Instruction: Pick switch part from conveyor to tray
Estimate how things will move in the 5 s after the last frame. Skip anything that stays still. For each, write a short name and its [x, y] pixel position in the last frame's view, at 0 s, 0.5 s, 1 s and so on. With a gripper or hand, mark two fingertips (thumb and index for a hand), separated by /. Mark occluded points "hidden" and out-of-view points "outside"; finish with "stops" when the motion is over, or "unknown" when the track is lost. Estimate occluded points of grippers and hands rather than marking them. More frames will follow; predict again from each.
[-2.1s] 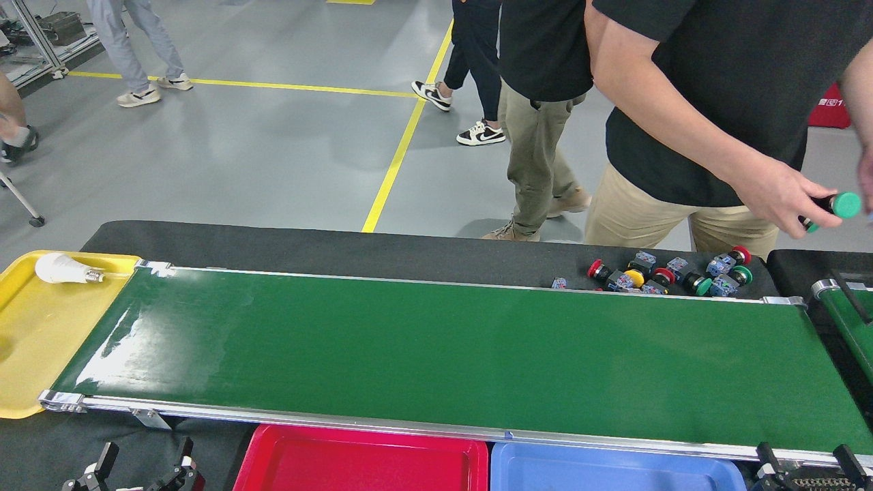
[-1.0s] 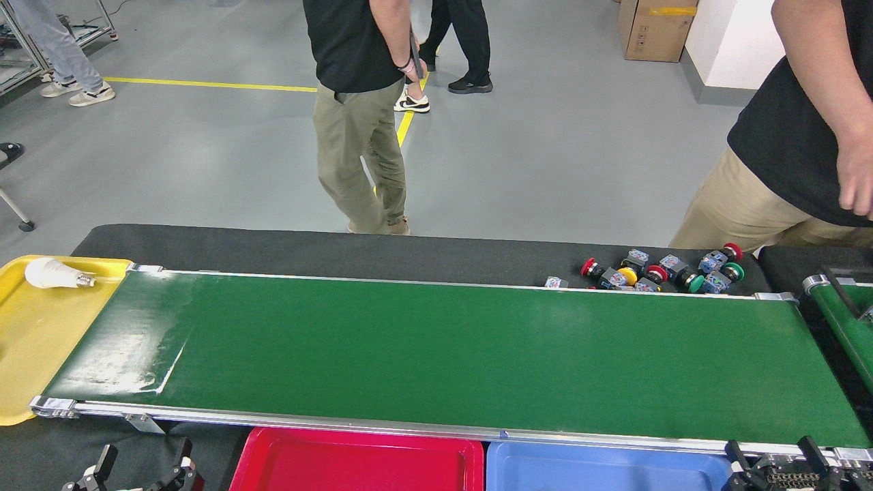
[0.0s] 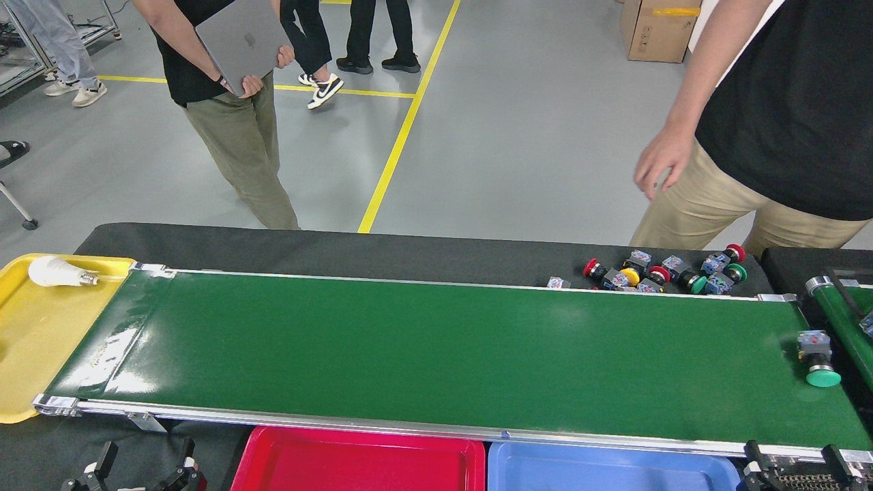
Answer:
green push-button switch: [817, 357] [769, 353] [741, 352] [720, 351] [631, 361] [478, 422] [424, 487] hidden hidden hidden hidden
green push-button switch: [869, 326] [858, 350] [828, 363] [799, 362] [766, 360] [732, 358] [700, 356] [668, 354] [638, 351] [610, 349] [576, 346]
red push-button switch: hidden hidden hidden [841, 348] [810, 357] [778, 355] [747, 352] [715, 349] [684, 347] [657, 345] [626, 343]
green push-button switch: hidden hidden hidden hidden [856, 368] [821, 392] [787, 390] [752, 388] [719, 385] [692, 383] [610, 402]
white circuit breaker: hidden hidden hidden hidden hidden hidden hidden [855, 360] [831, 372] [802, 375] [769, 373]
red push-button switch: [606, 274] [613, 276] [618, 276] [642, 252] [678, 218] hidden hidden hidden hidden [859, 369] [836, 373]
yellow push-button switch: [634, 266] [642, 269] [646, 270] [658, 245] [682, 205] hidden hidden hidden hidden hidden hidden
red push-button switch: [723, 259] [728, 263] [728, 269] [783, 246] [865, 207] hidden hidden hidden hidden hidden hidden
green push-button switch: [726, 278] [735, 282] [746, 284] [796, 249] [865, 195] hidden hidden hidden hidden hidden hidden
red push-button switch: [557, 284] [561, 285] [565, 286] [566, 286] [566, 286] [566, 286] [566, 286] [566, 286] [567, 286] [586, 283] [621, 279]
red push-button switch: [653, 280] [660, 283] [667, 284] [670, 285] [670, 285] [670, 285] [670, 285] [670, 285] [671, 286] [677, 288] [697, 289]
green push-button switch: [683, 274] [691, 277] [695, 277] [696, 278] [696, 278] [696, 278] [696, 278] [696, 278] [697, 279] [705, 282] [727, 285]
hand on the left: [667, 187]/[649, 199] [658, 250]/[623, 264] [659, 259]/[631, 272] [664, 235]/[644, 250] [687, 192]/[666, 214] outside [812, 206]/[793, 216] [774, 205]/[756, 215] [694, 218]/[676, 230] [612, 255]/[592, 273] [624, 270]/[609, 287]
hand on the right: outside [760, 229]/[781, 251] [717, 261]/[739, 276] [770, 237]/[789, 252] [851, 195]/[859, 214] outside outside outside outside [741, 241]/[754, 269] [702, 277]/[719, 295]
robot's left gripper: [120, 445]/[190, 443] [120, 444]/[190, 442] [120, 443]/[191, 441] [121, 444]/[192, 442] [122, 444]/[192, 442] [122, 442]/[192, 440] [140, 439]/[208, 440] [162, 430]/[228, 438] [166, 430]/[231, 438] [170, 428]/[234, 436] [172, 426]/[236, 434]
robot's right gripper: [827, 452]/[754, 447] [851, 417]/[778, 403] [796, 376]/[732, 362] [729, 363]/[714, 360] [665, 350]/[660, 351] [459, 428]/[448, 441] [506, 413]/[459, 460] [794, 472]/[724, 456] [789, 418]/[722, 403] [688, 391]/[676, 389] [630, 378]/[629, 378]

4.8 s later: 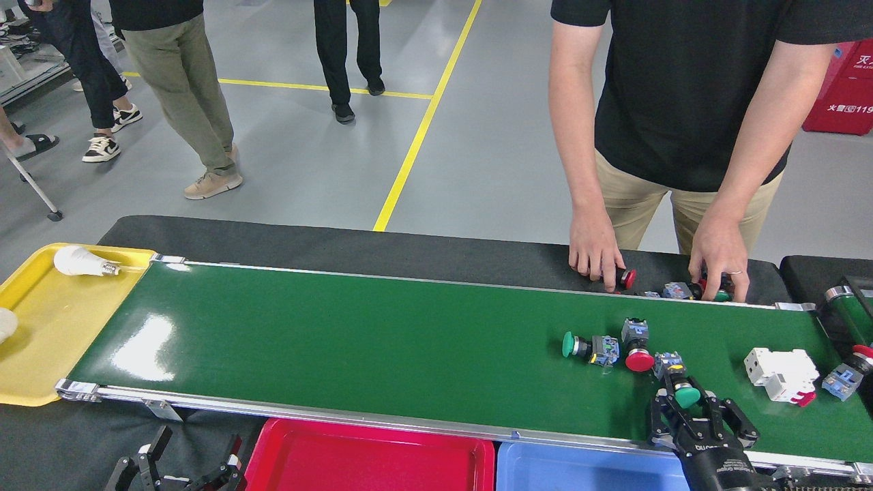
green push-button switch: [591, 348] [553, 344] [515, 339] [476, 335] [444, 333] [425, 331] [416, 329] [393, 363] [360, 434] [342, 474] [342, 473]
red push-button switch: [637, 344] [609, 343] [578, 340] [538, 335] [504, 331] [480, 330] [458, 326] [444, 318] [423, 317] [396, 317] [368, 314]
green push-button switch: [675, 379] [508, 438] [404, 476] [400, 479] [400, 477] [400, 476] [401, 476] [406, 477] stops
white circuit breaker: [782, 374] [751, 372] [716, 368] [673, 360] [637, 354] [612, 351] [596, 343] [584, 392] [620, 459] [651, 488] [650, 488]
red push-button switch: [848, 374] [817, 373] [781, 368] [736, 357] [699, 353] [672, 350] [646, 347] [618, 348] [591, 348] [563, 347] [532, 344]
yellow push-button switch: hidden hidden [805, 356] [759, 346] [722, 341] [695, 340] [667, 339] [641, 339] [616, 339] [589, 337] [557, 334]
red push-button switch: hidden hidden [840, 364] [797, 370] [759, 365] [732, 364] [702, 362] [675, 363] [650, 363] [621, 362] [588, 358]
green push-button switch: hidden hidden hidden [841, 357] [794, 345] [764, 344] [734, 342] [707, 343] [681, 343] [652, 341] [619, 338]
white circuit breaker: hidden hidden hidden hidden [864, 331] [853, 343] [807, 347] [772, 352] [747, 353] [719, 352] [685, 349]
red push-button switch: [614, 277] [633, 282] [633, 284] [598, 286] [617, 285] hidden hidden hidden hidden [812, 385] [777, 383]
red push-button switch: [685, 291] [715, 286] [706, 284] [669, 279] [726, 229] hidden hidden hidden hidden hidden [851, 362]
red push-button switch: [649, 295] hidden hidden [629, 286] [636, 280] hidden hidden hidden hidden hidden hidden
green push-button switch: [715, 285] [747, 284] [737, 283] [700, 278] [739, 232] hidden hidden hidden hidden hidden hidden
hand on the left: [623, 267]/[610, 288] [624, 275]/[608, 287] [618, 280]/[598, 286] [632, 280]/[597, 288] [669, 277]/[647, 286] [854, 249]/[868, 265] [850, 230]/[846, 242] [764, 206]/[749, 216] [730, 213]/[715, 220] [737, 222]/[722, 229] [758, 232]/[746, 242]
hand on the right: [693, 280]/[708, 297] [716, 274]/[736, 291] [704, 271]/[724, 288] [667, 266]/[687, 285] [722, 214]/[737, 233] outside outside outside outside outside outside
robot's left gripper: [172, 430]/[236, 438] [180, 401]/[243, 410] [217, 371]/[276, 386] [340, 329]/[388, 357] [388, 321]/[433, 344] [406, 323]/[450, 347] [408, 317]/[436, 328] [391, 324]/[409, 333] [324, 420]/[368, 461] [165, 434]/[230, 437] [306, 319]/[356, 334]
robot's right gripper: [680, 380]/[679, 380] [484, 419]/[483, 421] [437, 446]/outside [686, 415]/[622, 416] [701, 395]/[638, 388] [648, 361]/[595, 357] [597, 356]/[592, 356] [591, 405]/[589, 406] [679, 478]/outside [701, 466]/[650, 490] [790, 438]/[721, 423]

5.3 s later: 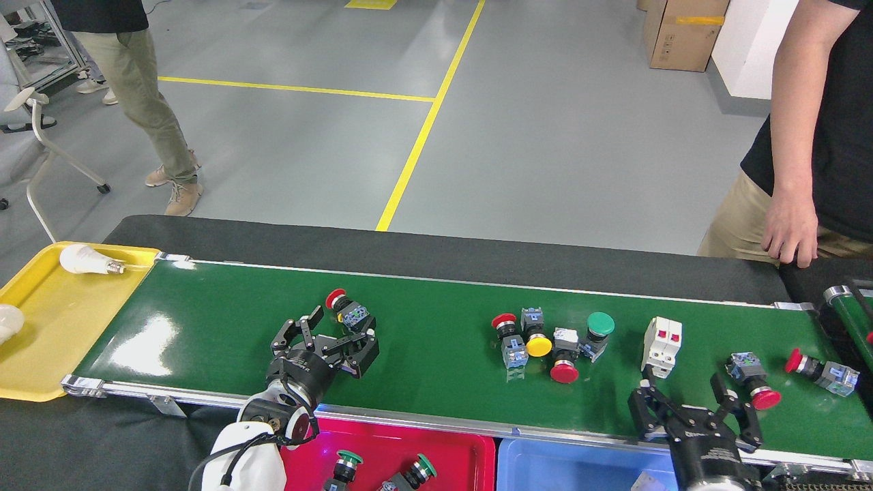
red push-button switch: [349, 312] [321, 305] [331, 373] [353, 450] [370, 477] [371, 477] [371, 477] [370, 477] [370, 476] [377, 474] [381, 474]
red push-button switch: [510, 341] [481, 338] [451, 335] [424, 333] [393, 331] [362, 328] [333, 326] [315, 320] [299, 312] [330, 373] [359, 459]
yellow push-button switch: [536, 331] [505, 327] [477, 326] [450, 324] [419, 322] [389, 320] [360, 316] [339, 314] [319, 313] [358, 378] [406, 453]
red push-button switch: [565, 355] [534, 351] [504, 349] [475, 347] [444, 345] [412, 342] [383, 339] [365, 325] [349, 310] [335, 307] [310, 303]
green push-button switch: [596, 336] [564, 331] [535, 329] [507, 328] [475, 325] [442, 323] [413, 320] [391, 312] [371, 304] [354, 301] [327, 299]
white circuit breaker: [662, 346] [636, 341] [601, 392] [558, 452] [561, 486] [570, 477] stops
red push-button switch: [752, 381] [719, 376] [689, 374] [659, 372] [626, 369] [591, 365] [558, 361] [526, 357] [495, 353] [470, 351] [442, 348]
red push-button switch: [821, 371] [790, 367] [760, 365] [730, 363] [697, 359] [663, 356] [630, 353] [598, 349] [566, 345] [544, 342] [496, 356]
red push-button switch: [872, 338] [819, 370] [788, 368] [759, 366] [724, 362] [688, 358] [655, 354] [623, 351] [590, 348] [572, 346] [521, 357]
green push-button switch: hidden [869, 345] [830, 370] [798, 377] [763, 374] [727, 370] [694, 366] [662, 361] [630, 356] [613, 351] [584, 349]
robot's left gripper: [325, 311]/[373, 322] [316, 303]/[340, 304] [316, 304]/[322, 304] [344, 447]/outside [187, 411]/[247, 413] [273, 335]/[323, 349] [318, 329]/[363, 345] [304, 312]/[350, 318] [314, 303]/[320, 303] [342, 385]/[387, 419] [281, 404]/[326, 433]
robot's right gripper: [715, 378]/[651, 370] [657, 339]/[643, 338] [630, 351]/[629, 351] [560, 454]/[556, 458] [634, 452]/[589, 487] [802, 462]/[736, 456] [698, 406]/[636, 403] [651, 367]/[590, 367] [620, 363]/[562, 366] [590, 350]/[545, 354] [528, 344]/[527, 344]

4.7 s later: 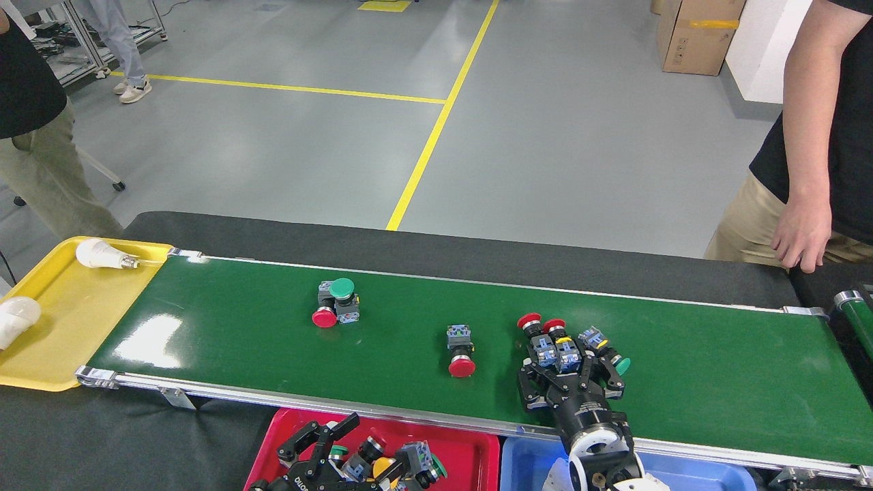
green push-button switch: [333, 466] [321, 469] [316, 469] [306, 473] [284, 481] [272, 485] [277, 484] [286, 483] [283, 483] [278, 485] [275, 486]
red push-button switch: [379, 472] [382, 475] [384, 474] [376, 475] [355, 482] stops
green push-button switch: [420, 476] [423, 481] [423, 482] [414, 482] [396, 484] [387, 484] [391, 484] stops
white circuit breaker: [652, 487] [652, 487] [651, 487] [641, 485] [614, 479] [601, 475] [607, 475] stops
red push-button switch: [362, 460] [357, 459] [354, 457] [344, 460] [322, 466] [310, 470] [315, 469] [320, 470] [311, 474] [307, 475] [304, 476]
yellow push-button switch: [404, 461] [408, 446] [408, 441] [397, 442] [375, 446] [363, 449] [368, 448] [376, 449] stops
red push-button switch: [326, 304] [297, 302] [269, 300] [228, 304] [165, 316] [115, 315] [98, 323] [81, 321] [41, 341] [27, 344] [20, 347]
green push-button switch: [344, 300] [314, 298] [286, 295] [243, 297] [182, 306] [143, 303] [171, 307] [313, 438] [338, 452] [336, 457] [334, 459]
white circuit breaker: [570, 477] [572, 477] [572, 477] [563, 474] [543, 467] [531, 464] [536, 466] stops
red push-button switch: [460, 349] [428, 347] [398, 344] [355, 344] [297, 350] [252, 356] [229, 354] [208, 351] [176, 352] [145, 353] [116, 354]
red push-button switch: [537, 340] [463, 370] [393, 440] [348, 487] [327, 490] hidden hidden hidden hidden hidden hidden
red push-button switch: [562, 345] [488, 366] [418, 439] [382, 488] hidden hidden hidden hidden hidden hidden hidden
green push-button switch: [603, 351] [569, 348] [537, 345] [494, 341] [437, 338] [394, 340] [370, 339] [348, 339] [317, 340] [285, 341] [256, 341]
hand on the left: [820, 261]/[808, 271] [820, 261]/[808, 271] [818, 259]/[806, 270] [766, 228]/[751, 238] [632, 177]/[619, 182] [476, 132]/[469, 132] [413, 131]/[406, 132] [329, 143]/[321, 143] [250, 189]/[242, 192] [217, 201]/[207, 205] [200, 208]/[190, 213]
hand on the right: outside outside outside outside [749, 191]/[761, 201] [604, 165]/[613, 174] [521, 183]/[529, 192] [433, 191]/[440, 202] [457, 175]/[464, 193] [387, 180]/[396, 189] [350, 185]/[361, 190]
robot's left gripper: [358, 422]/[398, 465] [182, 405]/[240, 410] [192, 326]/[246, 329] [210, 308]/[258, 308] [158, 323]/[208, 313] [147, 321]/[150, 320] [164, 288]/[166, 288] [308, 434]/[350, 476] [190, 438]/[244, 456] [129, 424]/[191, 428] [221, 356]/[271, 363]
robot's right gripper: [557, 343]/[543, 345] [502, 353]/[500, 353] [381, 443]/outside [438, 409]/[392, 464] [666, 393]/[604, 398] [672, 393]/[610, 398] [673, 392]/[611, 398] [676, 399]/[614, 405] [677, 403]/[615, 409] [678, 403]/[615, 409] [723, 396]/[656, 397]

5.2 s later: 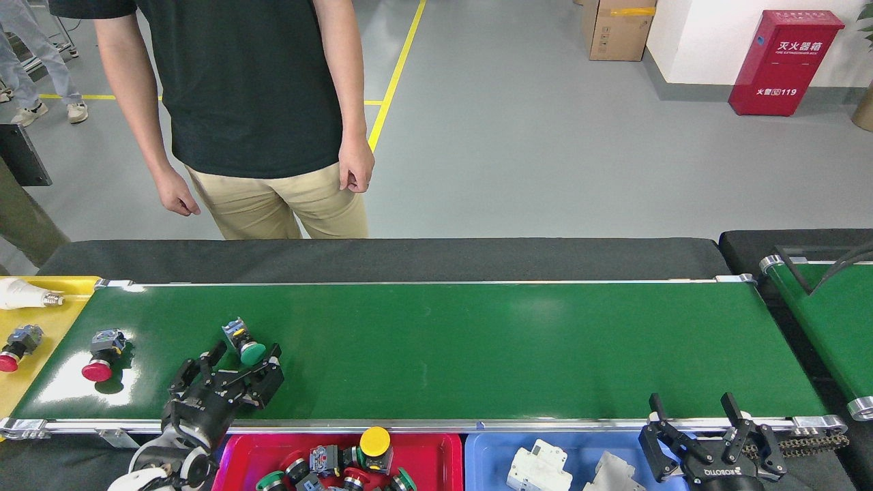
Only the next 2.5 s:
red push-button switch: [104, 355] [74, 353] [47, 359] [25, 368] [19, 373] [23, 375]
green push-button switch: [244, 341] [210, 326] [251, 397] [296, 480] hidden hidden
hand on the left: [196, 210]/[187, 214] [196, 215]/[187, 221] [200, 214]/[191, 220] [171, 219]/[159, 225] [78, 269]/[55, 282] [45, 366]/[3, 396]
hand on the right: [342, 187]/[355, 191] [342, 190]/[353, 194] [347, 189]/[358, 194] [350, 186]/[361, 191] [355, 165]/[366, 171] [383, 123]/[393, 130]
robot's left gripper: [226, 339]/[276, 342] [221, 320]/[224, 320] [229, 337]/[249, 338] [227, 445]/[274, 481] [102, 446]/[169, 446] unknown
robot's right gripper: [725, 399]/[658, 400] [724, 401]/[656, 400] [723, 410]/[656, 410] [723, 411]/[656, 410] [728, 425]/[660, 424] unknown

